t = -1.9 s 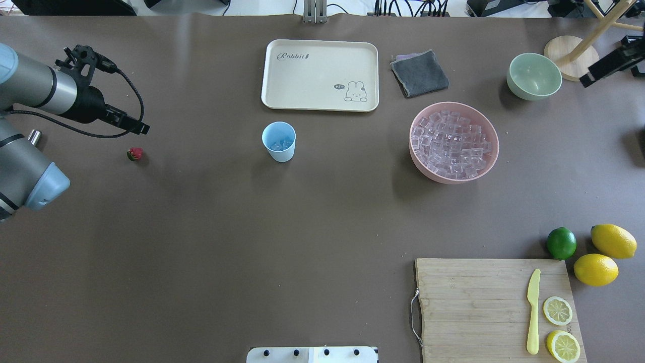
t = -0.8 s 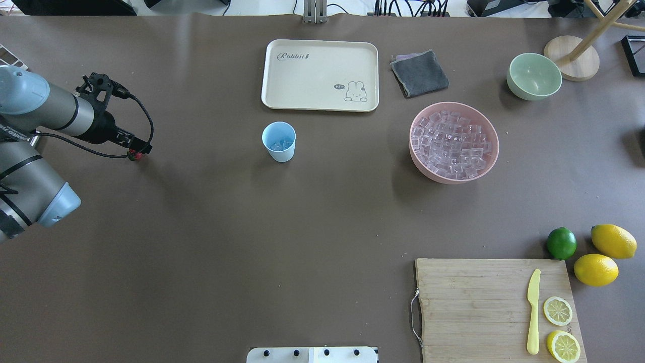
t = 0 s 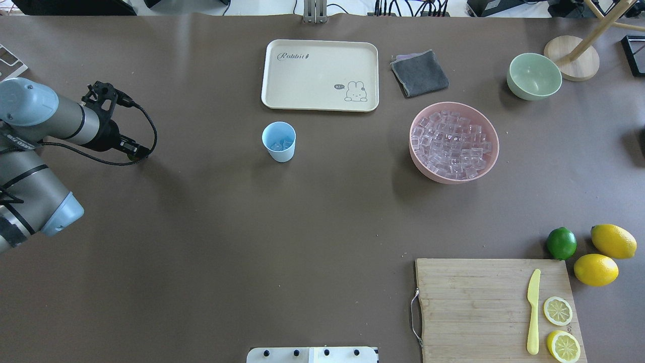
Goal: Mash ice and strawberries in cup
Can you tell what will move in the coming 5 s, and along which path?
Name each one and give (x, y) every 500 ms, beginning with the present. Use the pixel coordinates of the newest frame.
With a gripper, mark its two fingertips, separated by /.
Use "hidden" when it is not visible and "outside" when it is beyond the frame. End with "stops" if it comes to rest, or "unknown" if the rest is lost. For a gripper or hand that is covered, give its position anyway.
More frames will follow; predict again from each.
red strawberry: (135, 154) (135, 154) (161, 140) (203, 131) (249, 130) (279, 126) (281, 130) (284, 140) (274, 144) stops
robot's left gripper: (131, 145)/(148, 154) (135, 148)/(144, 152) (161, 135)/(172, 138) (202, 120)/(213, 122) (249, 126)/(261, 128) (277, 120)/(289, 122) (279, 122)/(290, 124) (277, 127)/(295, 130) (237, 115)/(269, 119) (141, 95)/(175, 94) (62, 101)/(97, 103)

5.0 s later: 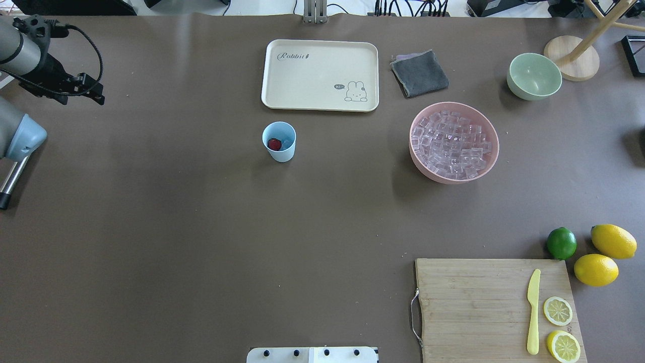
steel muddler with black tip: (19, 169) (19, 169) (19, 169) (19, 169) (19, 169) (19, 169) (19, 170) (19, 170) (19, 171) (20, 156) (34, 108)
robot's left gripper: (68, 101)/(102, 102) (5, 107)/(41, 111) outside/(24, 128) (3, 133)/(37, 137) (22, 146)/(53, 150) (17, 149)/(46, 153) (21, 150)/(42, 154) (25, 151)/(35, 153) (24, 152)/(34, 154) (25, 147)/(35, 149) (32, 91)/(42, 92)

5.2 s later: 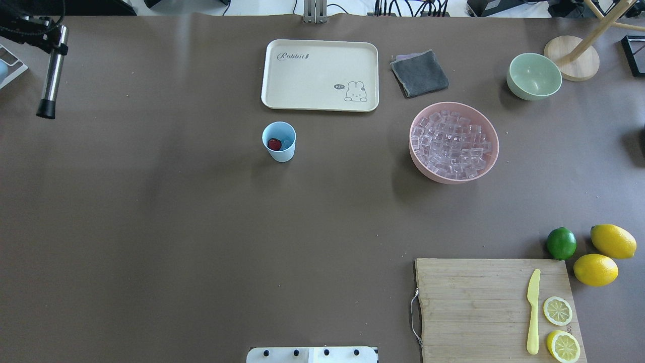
steel muddler with black tip: (53, 74) (112, 25) (178, 35) (244, 51) (265, 70) (267, 77) (267, 84) (271, 100) (270, 108) (277, 106) (276, 103)
robot's left gripper: (54, 53)/(64, 54) outside outside (238, 13)/(249, 12) (256, 46)/(268, 46) (257, 54)/(269, 54) (257, 62)/(270, 62) (263, 80)/(275, 81) (262, 88)/(274, 89) (268, 87)/(280, 89) (267, 66)/(280, 68)

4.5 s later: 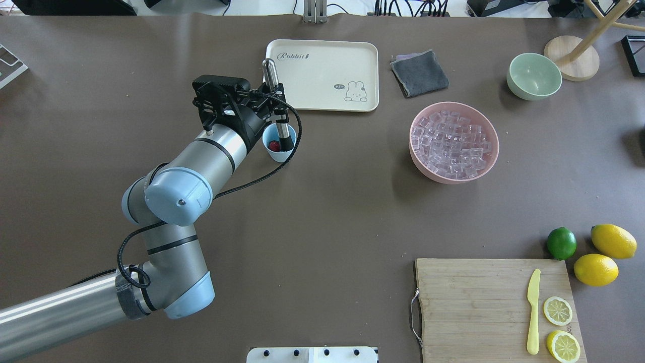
steel muddler with black tip: (278, 106) (276, 103) (273, 99) (272, 99) (272, 91) (244, 62) (135, 50) (47, 91) (28, 140) (43, 174) (47, 178)
robot's left gripper: (269, 85)/(281, 87) (267, 66)/(279, 67) (263, 70)/(275, 72) (264, 78)/(276, 80) (269, 76)/(281, 77) (245, 36)/(257, 36) (122, 20)/(133, 20) (24, 71)/(34, 69) (28, 122)/(37, 121) (44, 155)/(53, 156) (42, 148)/(64, 149)

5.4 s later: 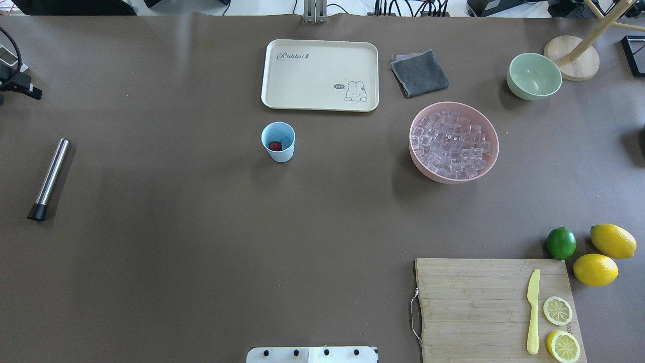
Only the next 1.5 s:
robot's left gripper: (5, 102)/(40, 98) outside outside outside

